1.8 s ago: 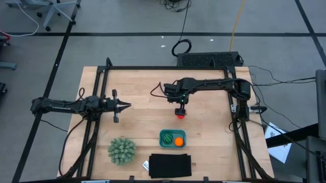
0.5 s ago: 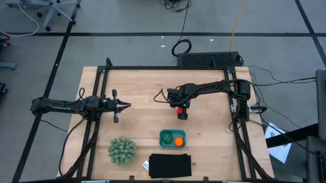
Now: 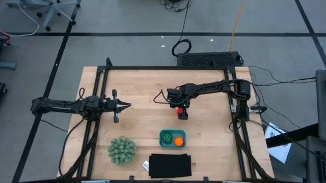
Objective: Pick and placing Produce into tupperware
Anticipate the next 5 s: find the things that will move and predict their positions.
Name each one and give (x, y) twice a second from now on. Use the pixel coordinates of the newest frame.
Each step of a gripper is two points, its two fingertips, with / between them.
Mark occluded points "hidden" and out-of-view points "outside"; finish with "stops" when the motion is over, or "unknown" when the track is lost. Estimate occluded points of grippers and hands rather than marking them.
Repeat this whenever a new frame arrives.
red bell pepper: (180, 109) (180, 109) (180, 109) (178, 106) (178, 103) (181, 102) (183, 104) (181, 115) (178, 129) (177, 133) (176, 136)
robot's right gripper: (181, 117)/(181, 106) (181, 115)/(181, 108) (180, 115)/(181, 108) (178, 112)/(178, 104) (177, 106)/(177, 98) (180, 106)/(181, 98) (183, 108)/(183, 99) (180, 119)/(179, 110) (179, 135)/(176, 125) (177, 139)/(174, 129) (176, 141)/(173, 132)

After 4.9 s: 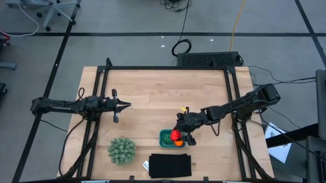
robot's right gripper: (176, 140)/(173, 131) (176, 143)/(173, 135) (176, 144)/(173, 135) (176, 143)/(173, 135) (176, 144)/(173, 134) (176, 144)/(173, 134) (176, 144)/(172, 134) (177, 137)/(174, 126) (179, 131)/(178, 126) (182, 114)/(182, 114) (196, 101)/(196, 101)

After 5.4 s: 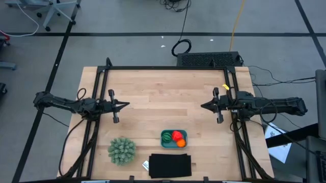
robot's right gripper: (201, 105)/(201, 105) (205, 105)/(205, 105) (208, 105)/(208, 105) (209, 106)/(209, 106) (208, 110)/(208, 110) (207, 107)/(207, 107) (207, 108)/(207, 108) stops

